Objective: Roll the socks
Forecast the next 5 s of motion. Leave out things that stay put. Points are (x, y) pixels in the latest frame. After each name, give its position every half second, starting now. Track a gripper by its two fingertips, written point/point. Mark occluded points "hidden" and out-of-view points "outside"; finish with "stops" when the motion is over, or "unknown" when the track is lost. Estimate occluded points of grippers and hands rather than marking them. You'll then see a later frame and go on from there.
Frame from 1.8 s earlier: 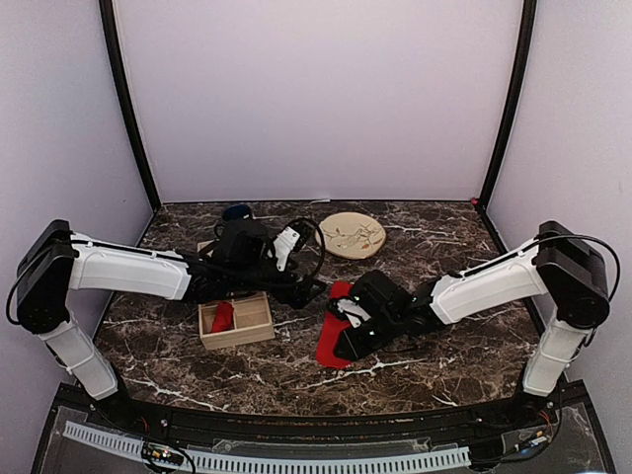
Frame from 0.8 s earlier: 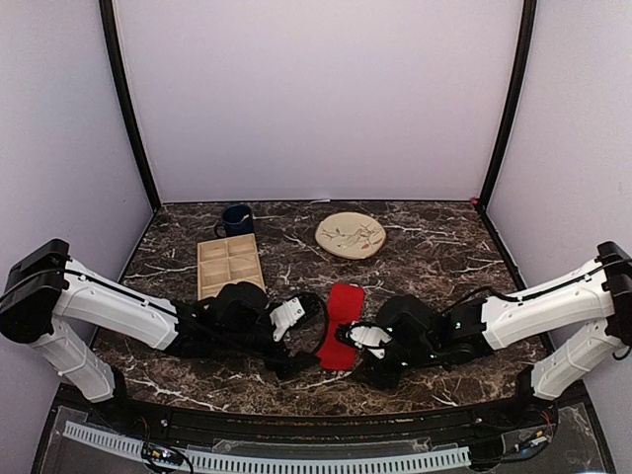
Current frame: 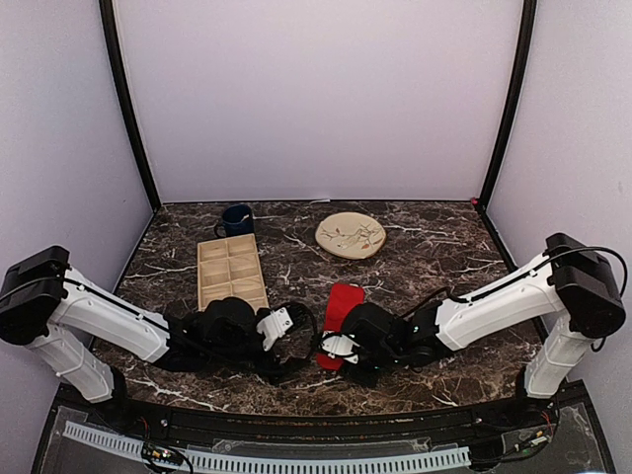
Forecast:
red sock: (340, 326) (339, 326) (339, 328) (339, 331) (338, 336) (338, 341) (337, 343) stops
robot's left gripper: (290, 325)/(309, 362) (282, 320)/(303, 356) (289, 330)/(306, 369) (310, 359)/(317, 393) (319, 371)/(322, 402) (321, 371)/(322, 387) (322, 374)/(322, 382) (320, 373)/(320, 387) (321, 377)/(321, 381) (320, 383)/(320, 385) (323, 384)/(323, 386)
robot's right gripper: (339, 373)/(344, 357) (336, 366)/(337, 363) (338, 368)/(338, 368) (338, 367)/(339, 367) (336, 375)/(336, 374) (334, 377)/(334, 376) (332, 378)/(332, 378) (331, 378)/(331, 378) (331, 378)/(331, 378) (331, 379)/(331, 379) (338, 384)/(344, 380)

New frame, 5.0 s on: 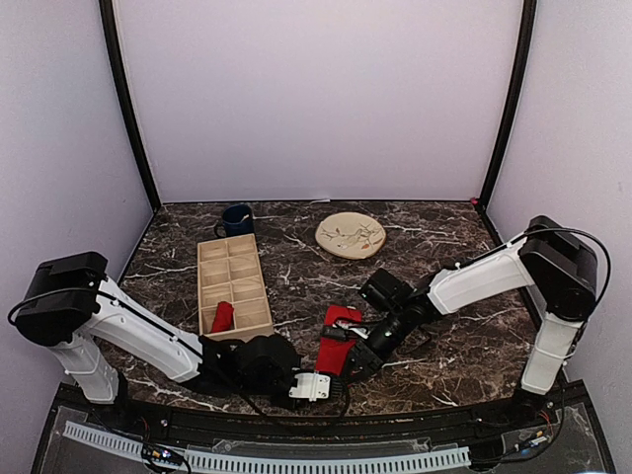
robot's left gripper: (323, 381)/(323, 383) (325, 389)/(325, 391) (325, 392)/(324, 394) (325, 394)/(325, 395) (323, 395)/(323, 396) (323, 390)/(323, 391) (322, 393)/(322, 394) stops
robot's right gripper: (340, 382)/(346, 378) (355, 370)/(363, 362) (355, 375)/(364, 362) (355, 385)/(364, 369) (356, 387)/(365, 370) (352, 405)/(359, 386) (342, 405)/(346, 388) (341, 403)/(343, 389) (340, 398)/(341, 389) (337, 396)/(337, 392) (337, 393)/(337, 392)

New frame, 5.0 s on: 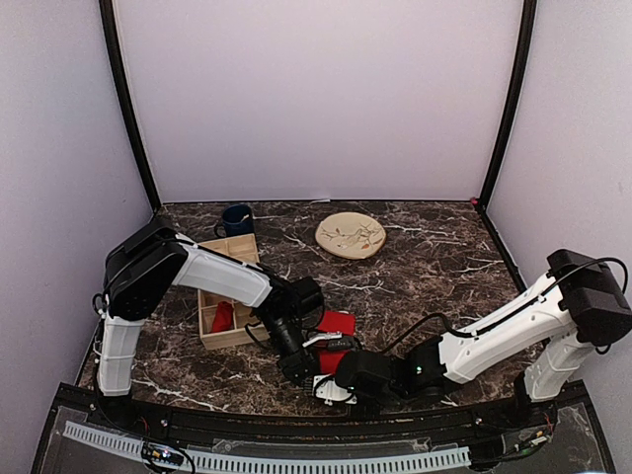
robot's left gripper: (319, 390)/(318, 395) (320, 383)/(320, 389) (316, 378)/(317, 385) (311, 373)/(312, 380) (308, 363)/(308, 369) (302, 352)/(305, 361) (294, 340)/(298, 350) (300, 342)/(303, 356) (304, 357)/(306, 374) (313, 365)/(314, 384) (318, 372)/(317, 390)

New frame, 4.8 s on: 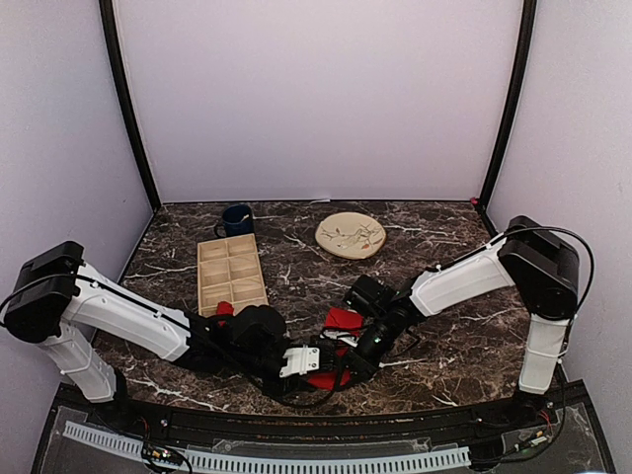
robot's left gripper: (316, 371)/(316, 389) (323, 372)/(321, 389) (322, 377)/(321, 390) (321, 383)/(320, 394) (322, 387)/(321, 391) (322, 389)/(322, 391) (324, 388)/(324, 390) (326, 386)/(326, 388) (324, 388)/(324, 390) (328, 391)/(327, 393) (328, 391)/(328, 392)
robot's right gripper: (337, 388)/(337, 388) (337, 389)/(337, 389) (338, 390)/(338, 390) (338, 391)/(338, 391) (338, 391)/(338, 391) (335, 392)/(338, 389) (339, 387)/(344, 385) (345, 383)/(350, 380) (353, 378)/(360, 374) (364, 363)/(373, 356) (365, 366)/(375, 354)

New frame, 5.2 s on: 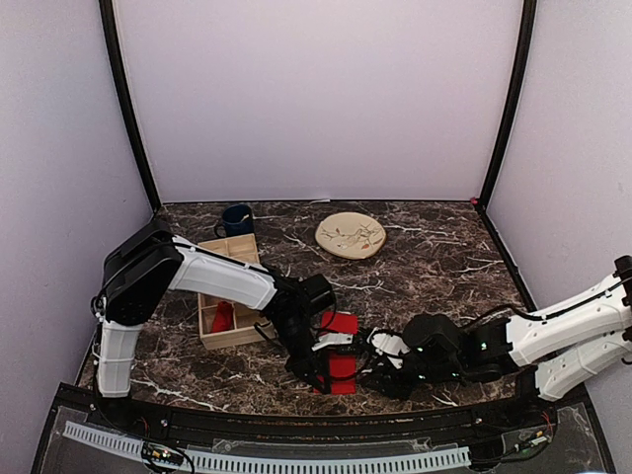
robot's left gripper: (328, 391)/(327, 392) (328, 389)/(327, 390) (327, 388)/(326, 389) (326, 388)/(326, 389) (326, 386)/(325, 389) (323, 383)/(323, 387) (319, 379)/(319, 383) (316, 378)/(316, 383) (306, 367)/(307, 372) (304, 355)/(305, 361) (305, 344)/(306, 352)
robot's right gripper: (361, 381)/(371, 366) (348, 395)/(355, 378) (342, 396)/(346, 381) (340, 395)/(342, 385) (341, 389)/(341, 389) (339, 387)/(339, 387) (335, 385)/(335, 385) stops

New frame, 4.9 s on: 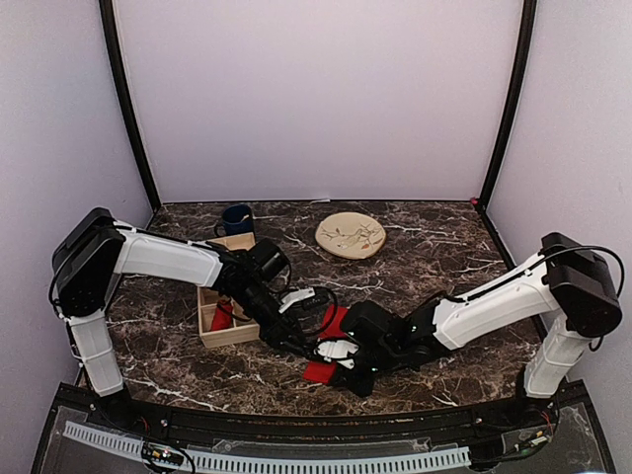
robot's left gripper: (305, 345)/(307, 353) (304, 336)/(307, 345) (302, 323)/(305, 335) (312, 345)/(313, 361) (321, 365)/(320, 383) (324, 373)/(323, 390) (325, 370)/(325, 385) (325, 373)/(325, 386) (326, 378)/(326, 381) stops
robot's right gripper: (331, 383)/(332, 383) (336, 385)/(336, 385) (339, 384)/(339, 384) (343, 384)/(343, 384) (343, 383)/(343, 383) (343, 383)/(343, 383) (343, 383)/(343, 383) (343, 383)/(343, 383) (343, 383)/(343, 383) (341, 376)/(345, 375) (350, 360)/(355, 359)

